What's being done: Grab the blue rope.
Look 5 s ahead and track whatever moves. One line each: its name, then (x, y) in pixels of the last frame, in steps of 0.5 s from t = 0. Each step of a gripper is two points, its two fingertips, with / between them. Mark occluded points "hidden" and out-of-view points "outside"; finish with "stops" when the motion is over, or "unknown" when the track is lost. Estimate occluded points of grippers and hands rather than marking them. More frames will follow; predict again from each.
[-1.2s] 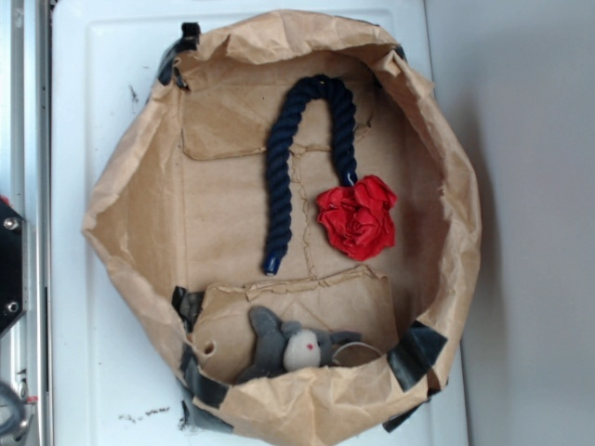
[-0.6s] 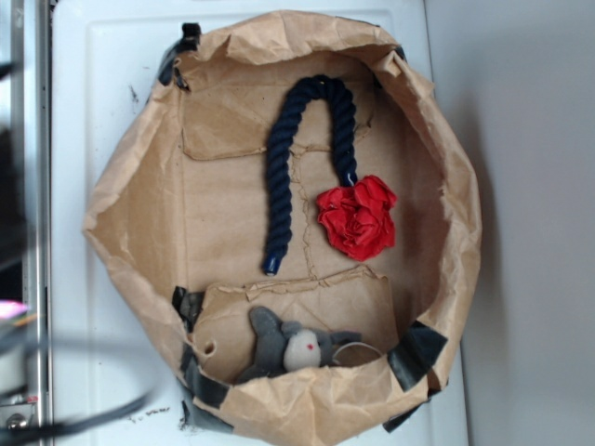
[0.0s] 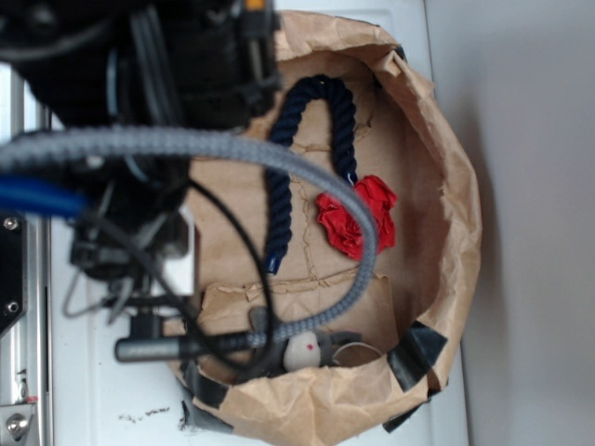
dark blue rope: (305, 161) (305, 161) (305, 161) (316, 153) (321, 151) (319, 154) stops
red crumpled paper: (358, 217) (358, 217) (358, 217) (374, 208) (388, 197) (397, 187) (395, 187) (395, 187) (397, 185) (399, 183) (401, 181)
black robot gripper: (167, 172)/(167, 243) (291, 159)/(311, 214) (275, 228)/(294, 271) (307, 202)/(332, 245) (327, 180)/(356, 221) (324, 163)/(351, 202) (294, 148)/(318, 192) (266, 146)/(292, 192) (264, 145)/(299, 191) (269, 143)/(314, 190) (275, 149)/(318, 187)

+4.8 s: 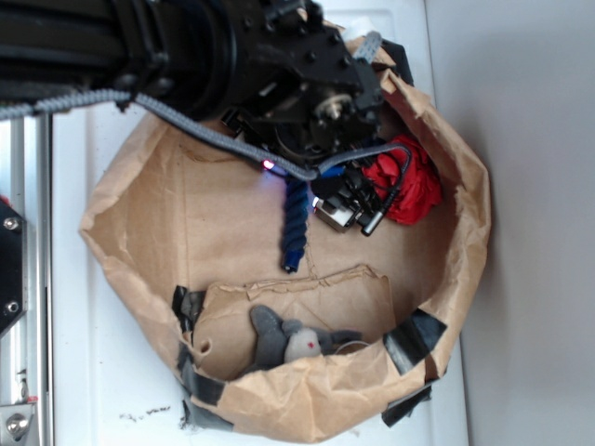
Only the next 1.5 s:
dark blue rope: (322, 156) (319, 155) (309, 157) (291, 166)
black robot gripper: (271, 142)/(324, 190) (282, 158)/(313, 186) (277, 174)/(297, 191) (248, 189)/(267, 207)

